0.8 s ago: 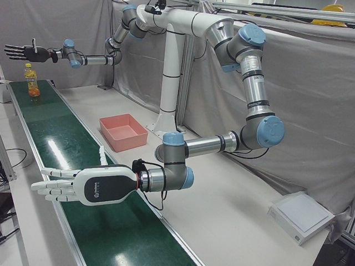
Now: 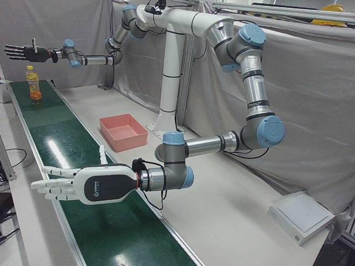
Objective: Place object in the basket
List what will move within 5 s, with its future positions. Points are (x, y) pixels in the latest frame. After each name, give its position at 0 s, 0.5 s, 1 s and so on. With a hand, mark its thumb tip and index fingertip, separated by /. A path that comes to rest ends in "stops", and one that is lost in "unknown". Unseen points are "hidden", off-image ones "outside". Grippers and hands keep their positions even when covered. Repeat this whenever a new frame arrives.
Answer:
yellow-capped drink bottle: (33, 84) (35, 86) (37, 88) (38, 90) (39, 93) (41, 95) (43, 98) (44, 100) (46, 104) (48, 107) (50, 110)

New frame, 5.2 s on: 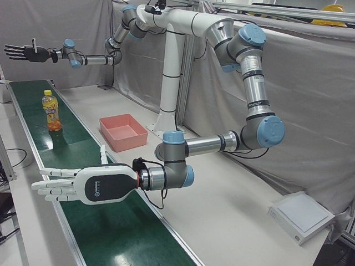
yellow-capped drink bottle: (52, 112) (54, 116) (56, 119) (59, 123) (62, 127) (64, 131) (67, 126) (74, 116) (88, 99) (105, 100) (114, 113)
right white robot hand: (103, 146)/(41, 171) (98, 139)/(38, 161) (92, 133)/(36, 151) (88, 127)/(36, 142) (87, 121)/(38, 133) (85, 115)/(41, 124) (83, 113)/(52, 118) (84, 108)/(66, 110) (97, 92)/(81, 92) (113, 94)/(100, 94) (124, 97)/(105, 97)

